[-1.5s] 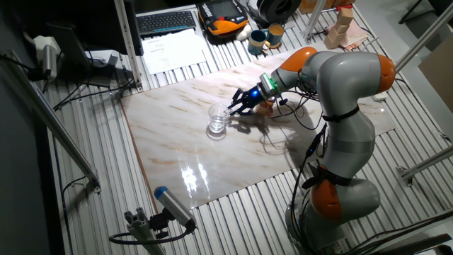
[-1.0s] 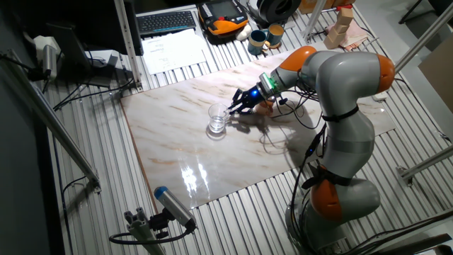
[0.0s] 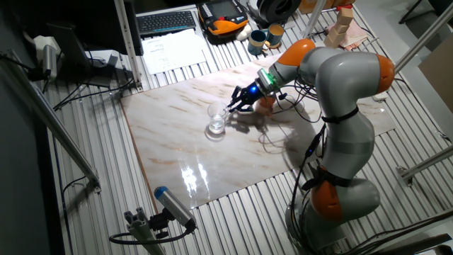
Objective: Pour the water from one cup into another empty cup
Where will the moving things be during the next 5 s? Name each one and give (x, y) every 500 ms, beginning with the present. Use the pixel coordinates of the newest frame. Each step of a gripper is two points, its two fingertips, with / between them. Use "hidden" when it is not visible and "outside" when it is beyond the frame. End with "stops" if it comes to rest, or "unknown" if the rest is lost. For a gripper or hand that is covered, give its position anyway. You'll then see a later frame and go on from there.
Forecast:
clear glass mug: (218, 118) (217, 116) (218, 113) (219, 111) (220, 109) (222, 108) (223, 107) stops
gripper: (227, 108)/(229, 111) (226, 105)/(228, 108) (227, 102)/(229, 105) (229, 100)/(231, 104) (231, 97)/(232, 101) (232, 97)/(234, 100) (234, 97)/(235, 100) (234, 96)/(236, 100) (235, 96)/(237, 100) stops

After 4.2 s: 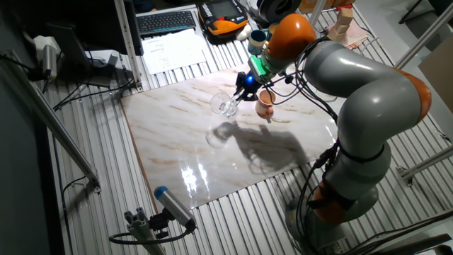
clear glass mug: (224, 106) (226, 106) (227, 106) (228, 106) (227, 105) (229, 107) (229, 107) (229, 106) (234, 101) (240, 98) (245, 97)
gripper: (235, 96)/(237, 99) (237, 96)/(239, 99) (238, 96)/(240, 100) (238, 96)/(240, 100) (238, 96)/(240, 100) (238, 96)/(240, 100) (238, 96)/(240, 100) (238, 96)/(241, 99) (244, 91)/(246, 94) (249, 88)/(251, 91) (253, 86)/(256, 89)

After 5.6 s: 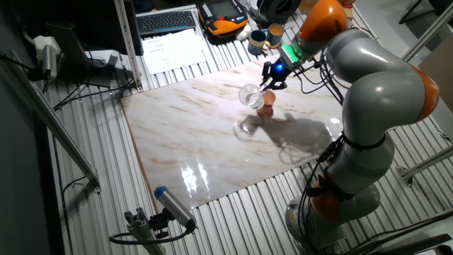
clear glass mug: (252, 96) (256, 96) (262, 98) (264, 99) (264, 99) (264, 99) (264, 98) (265, 96) (270, 93) (277, 91) (283, 89)
gripper: (260, 86)/(263, 89) (265, 86)/(267, 90) (270, 87)/(272, 91) (273, 89)/(275, 92) (273, 89)/(275, 92) (273, 89)/(275, 92) (273, 89)/(275, 92) (275, 87)/(277, 91) (279, 83)/(281, 87) (288, 79)/(290, 83) (294, 79)/(296, 82)

